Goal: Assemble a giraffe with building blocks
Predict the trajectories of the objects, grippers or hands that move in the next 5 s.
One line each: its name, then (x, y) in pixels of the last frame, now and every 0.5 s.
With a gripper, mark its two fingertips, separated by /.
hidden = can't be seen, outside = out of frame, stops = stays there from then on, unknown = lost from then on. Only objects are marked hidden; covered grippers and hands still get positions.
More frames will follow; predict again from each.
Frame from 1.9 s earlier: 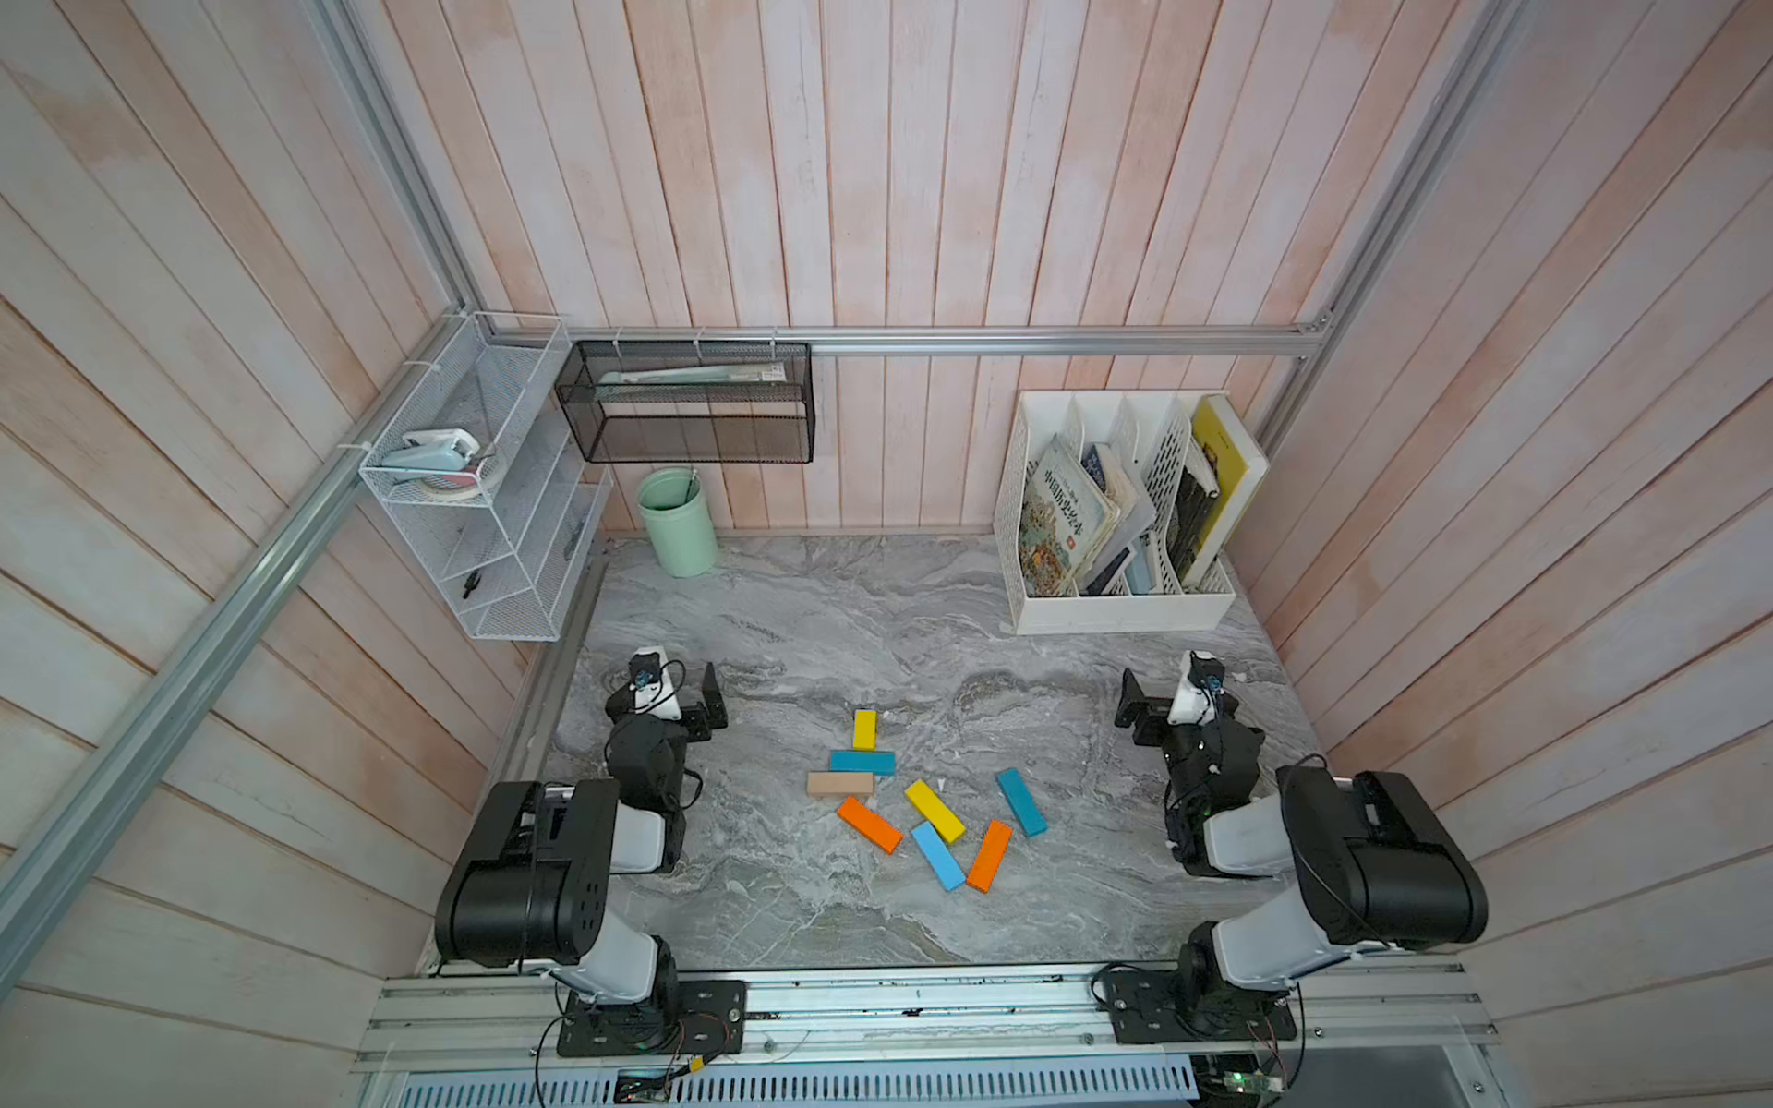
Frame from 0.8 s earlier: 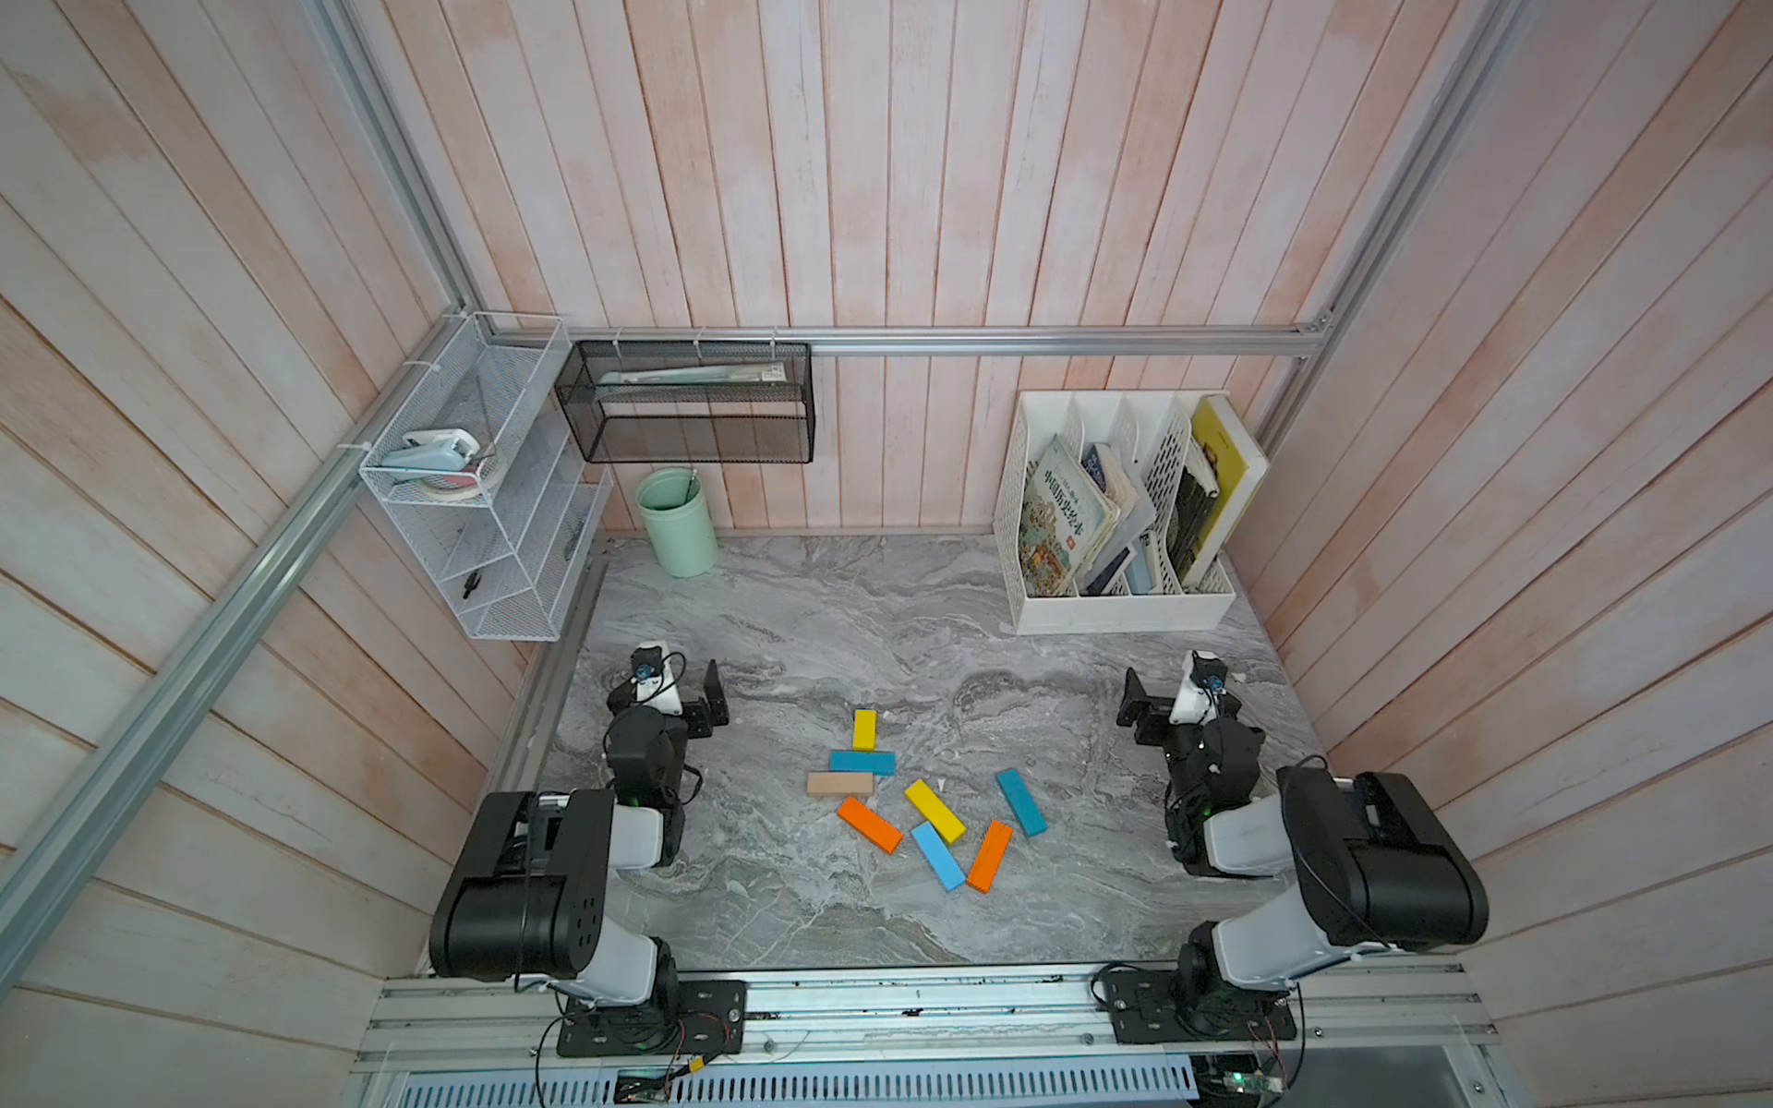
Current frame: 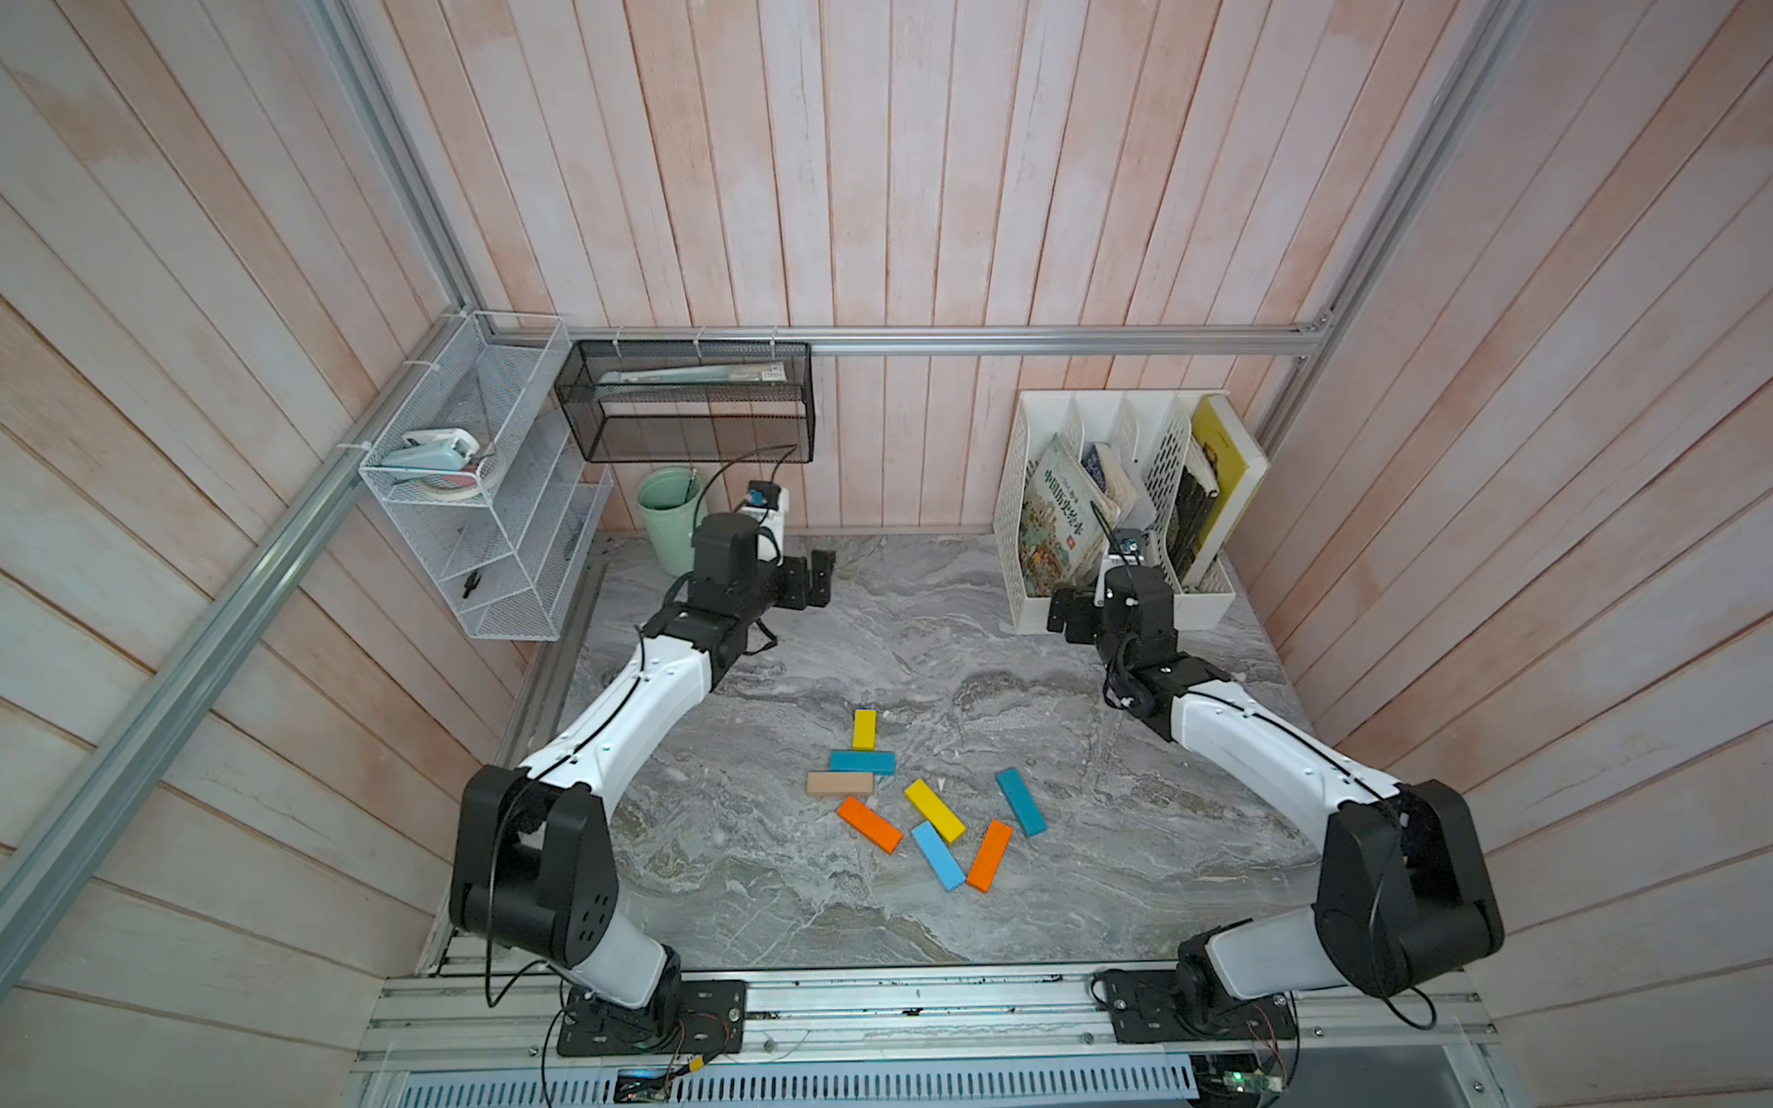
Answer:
short yellow block: (864, 729) (864, 729) (864, 729) (864, 729) (862, 729) (860, 729) (858, 724) (854, 706) (838, 690) (827, 678) (823, 680)
robot's left gripper: (770, 549)/(834, 557) (846, 606)/(907, 624) (843, 686)/(894, 692) (842, 715)/(894, 719) (841, 727)/(890, 730) (842, 729)/(882, 732) (850, 728)/(870, 729) (845, 705)/(865, 704) (825, 689)/(844, 681) (825, 670)/(842, 661) (815, 678)/(832, 670)
robot's right gripper: (1060, 586)/(1128, 590) (1044, 631)/(1099, 639) (1046, 663)/(1099, 673) (1047, 673)/(1100, 684) stops

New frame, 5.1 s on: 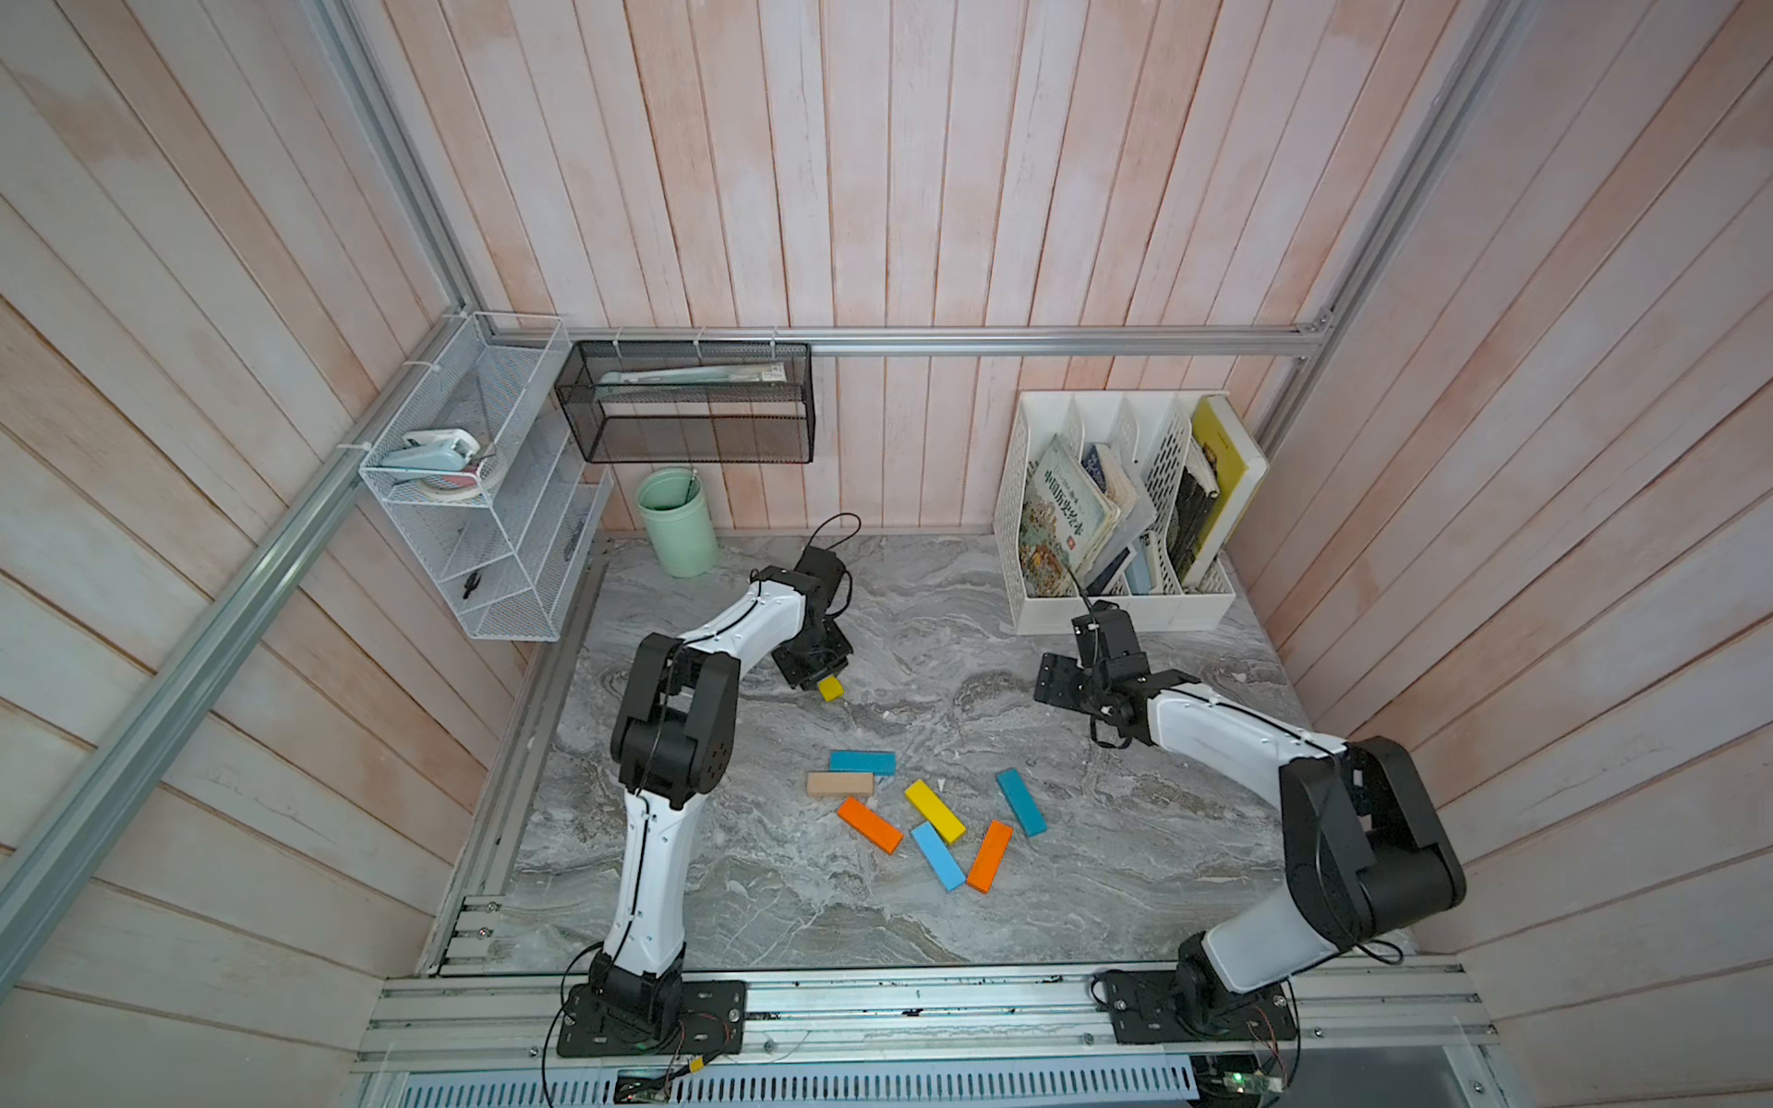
robot's left gripper: (818, 685)/(834, 675) (828, 688)/(842, 675) (834, 693)/(845, 677) (827, 690)/(834, 672) (824, 698)/(830, 679) (824, 705)/(829, 687) (824, 705)/(830, 687) (828, 707)/(838, 673) (823, 686)/(839, 653) (775, 681)/(811, 628) (749, 670)/(794, 625)
robot's right gripper: (1042, 676)/(1094, 688) (1040, 678)/(1092, 690) (1039, 676)/(1091, 688) (1038, 680)/(1090, 692) (1036, 681)/(1088, 693) (1036, 685)/(1089, 698) (1035, 683)/(1089, 696) (1035, 682)/(1088, 694) (1013, 689)/(1064, 696) (919, 665)/(919, 665) (859, 700)/(860, 700)

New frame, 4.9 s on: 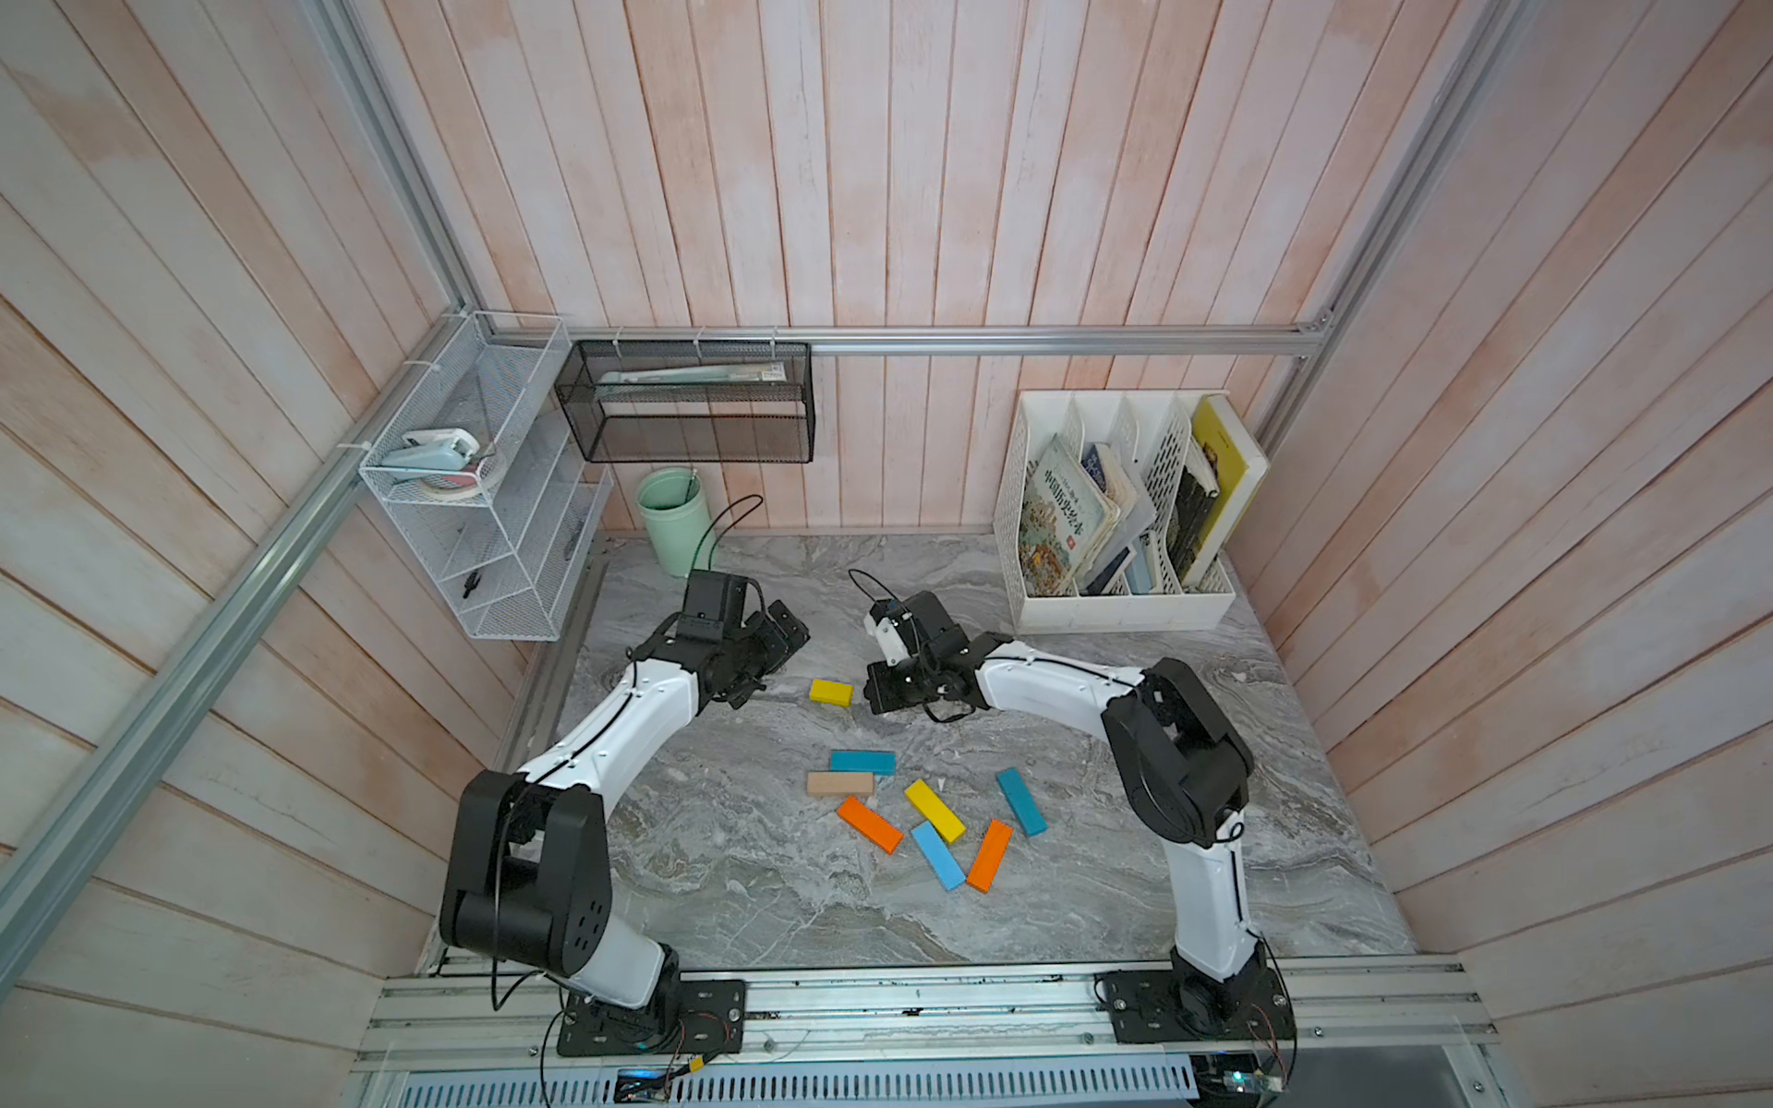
robot's left gripper: (758, 674)/(804, 629) (725, 684)/(764, 634) (728, 681)/(765, 630) (729, 679)/(765, 629) (731, 681)/(767, 630) (732, 681)/(768, 630) (734, 682)/(769, 631) (734, 683)/(769, 632) (734, 682)/(769, 631) (736, 680)/(771, 630) (747, 698)/(785, 653)
robot's right gripper: (864, 694)/(865, 694) (852, 709)/(852, 709) (849, 721)/(850, 721) (845, 716)/(846, 716) (851, 708)/(851, 708) (849, 700)/(849, 700) (852, 711)/(852, 711) (842, 707)/(842, 707) (841, 706)/(841, 706) (846, 708)/(847, 708) (888, 725)/(914, 711)

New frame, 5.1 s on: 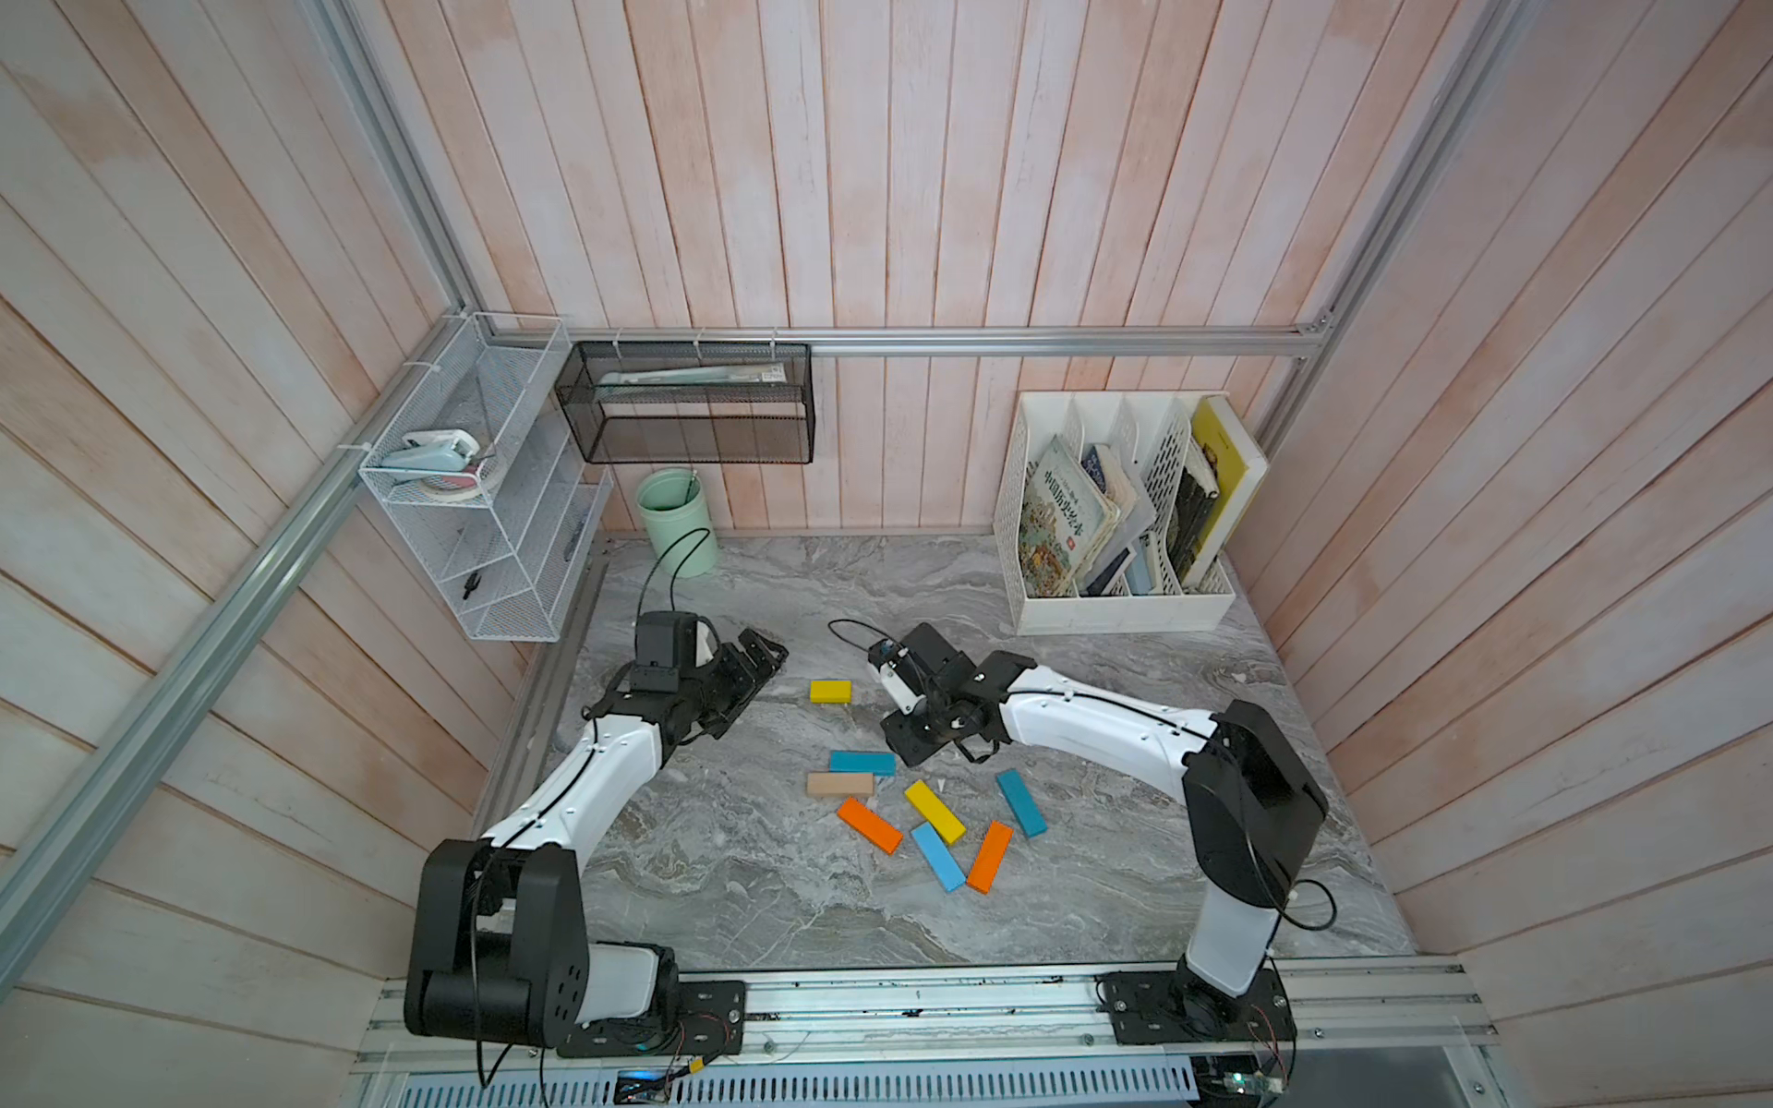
robot's left gripper: (747, 697)/(785, 652) (742, 697)/(780, 652) (737, 695)/(775, 649) (735, 697)/(774, 651) (735, 697)/(773, 650) (734, 696)/(772, 650) (733, 697)/(770, 650) (720, 698)/(754, 647) (716, 697)/(747, 643) stops
robot's right gripper: (889, 744)/(916, 725) (903, 786)/(917, 760) (871, 772)/(884, 746) (873, 775)/(885, 752) (874, 779)/(886, 756) (856, 775)/(867, 760) (827, 760)/(841, 749) (829, 747)/(847, 741) (831, 727)/(850, 724) (839, 739)/(859, 737) (836, 742)/(860, 739)

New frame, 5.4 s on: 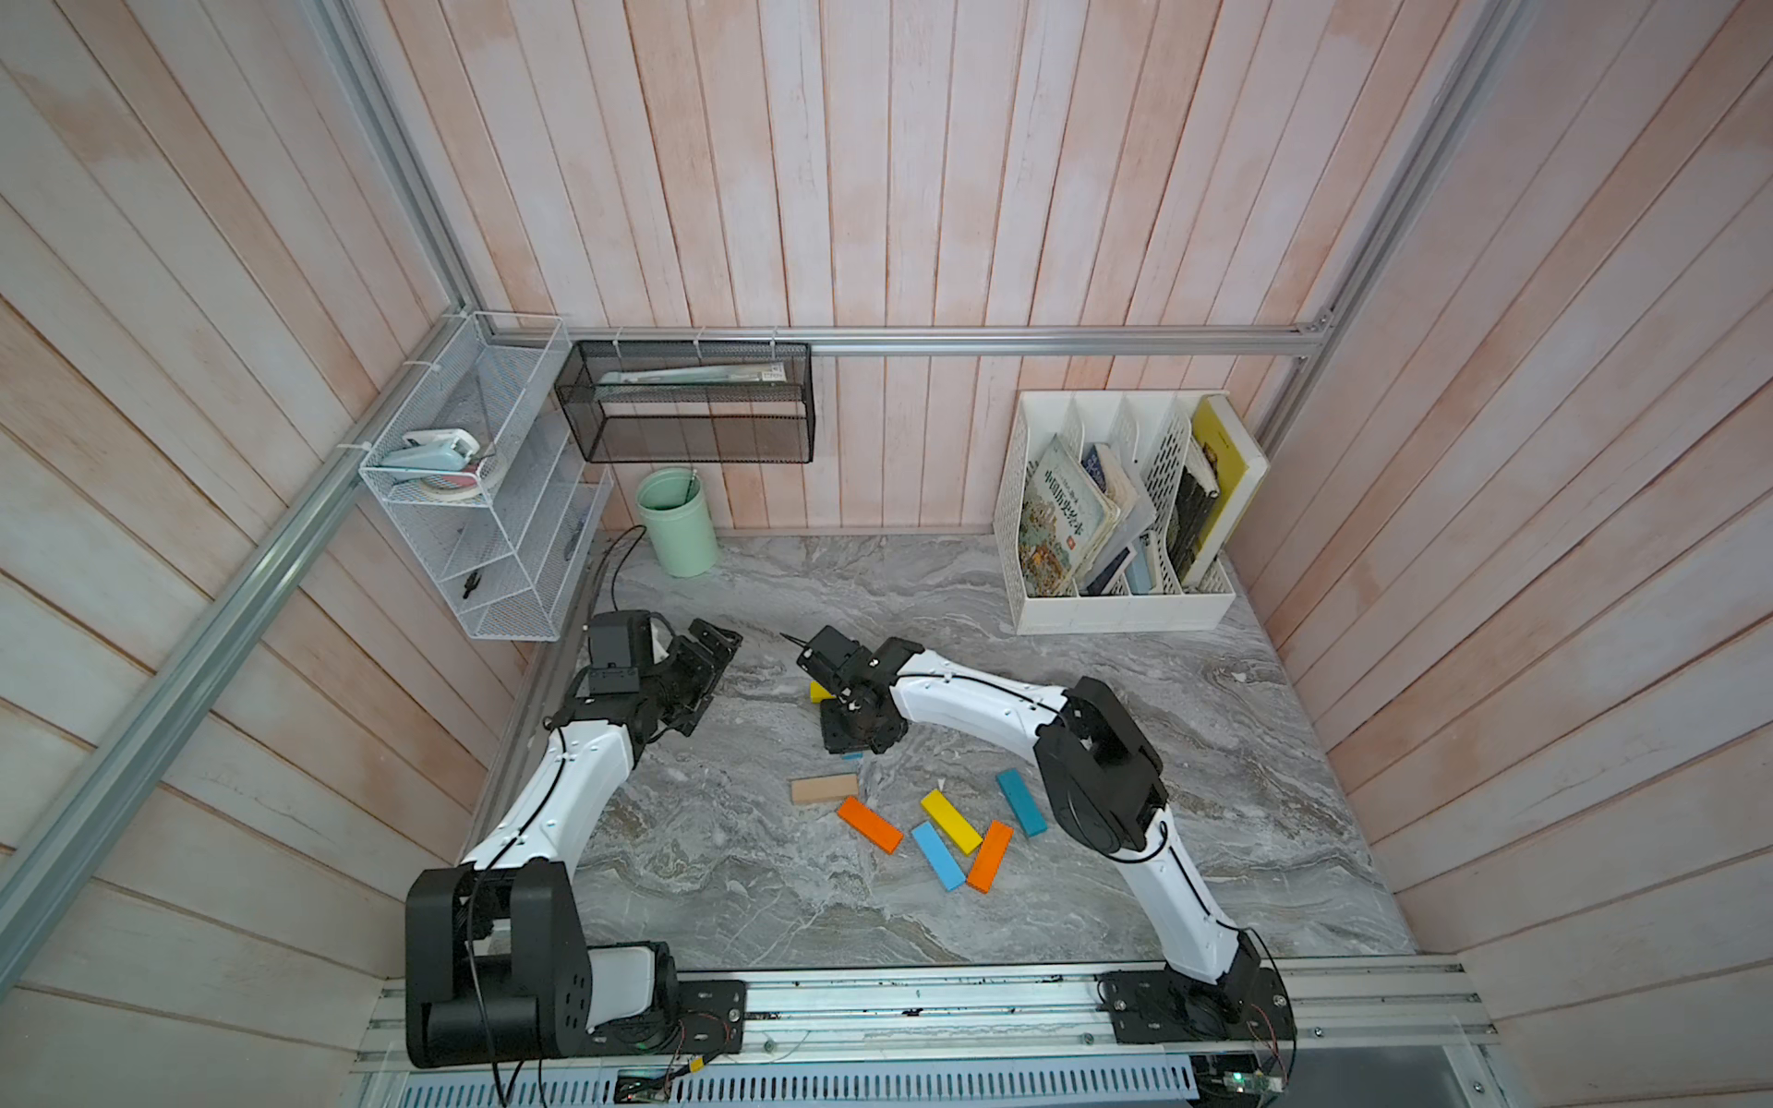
tan wooden block: (823, 787) (823, 787) (823, 787) (823, 787) (823, 787) (823, 787) (832, 802) (847, 819) stops
orange block: (870, 823) (870, 823) (870, 823) (857, 839) (845, 856) (845, 856) (849, 858) stops
robot's left gripper: (710, 692)/(739, 638) (711, 695)/(740, 641) (729, 743)/(760, 690) (753, 756)/(787, 707) (772, 760)/(808, 714) (797, 747)/(834, 705) (819, 792)/(862, 753) (837, 818)/(883, 780) (822, 830)/(865, 794) (832, 837)/(833, 836) (822, 852)/(823, 851)
robot's right gripper: (835, 743)/(861, 740) (881, 735)/(885, 735) (876, 765)/(877, 765) (875, 818)/(876, 818) (873, 830)/(873, 830) (942, 770)/(943, 770) (948, 775)/(949, 775) (939, 791)/(940, 791) (931, 794)/(931, 794) (899, 807)/(899, 806) (880, 808)/(880, 808)

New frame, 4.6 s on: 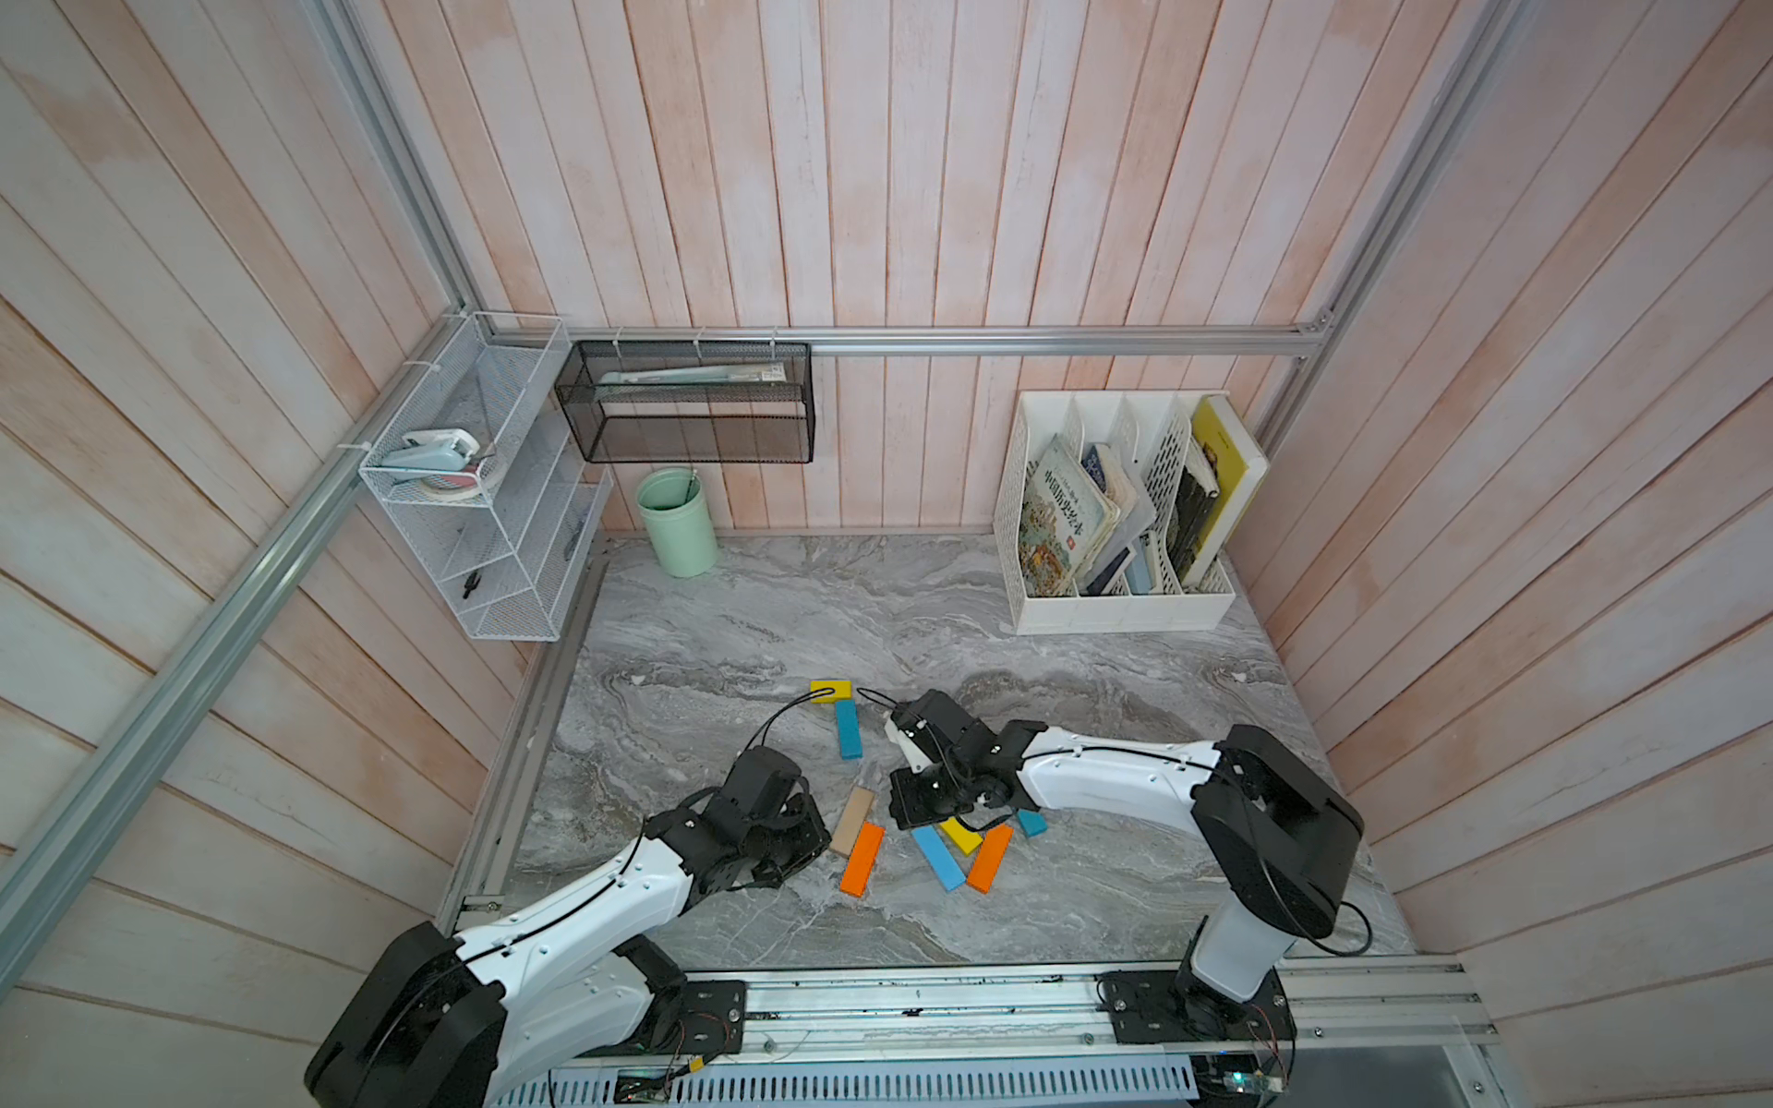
robot's left gripper: (827, 839)/(829, 838) (824, 851)/(825, 850) (835, 848)/(835, 847) (836, 854)/(837, 853) (817, 847)/(818, 847) (822, 822)/(823, 821) (823, 817)/(824, 816) (826, 812)/(827, 812) (836, 809)/(837, 808) stops
robot's right gripper: (891, 811)/(892, 811) (876, 807)/(877, 807) (875, 808)/(875, 808) (875, 807)/(875, 807) (869, 782)/(869, 782) (862, 795)/(862, 795) (853, 806)/(854, 806) (853, 806)/(854, 806) (864, 810)/(864, 810) stops

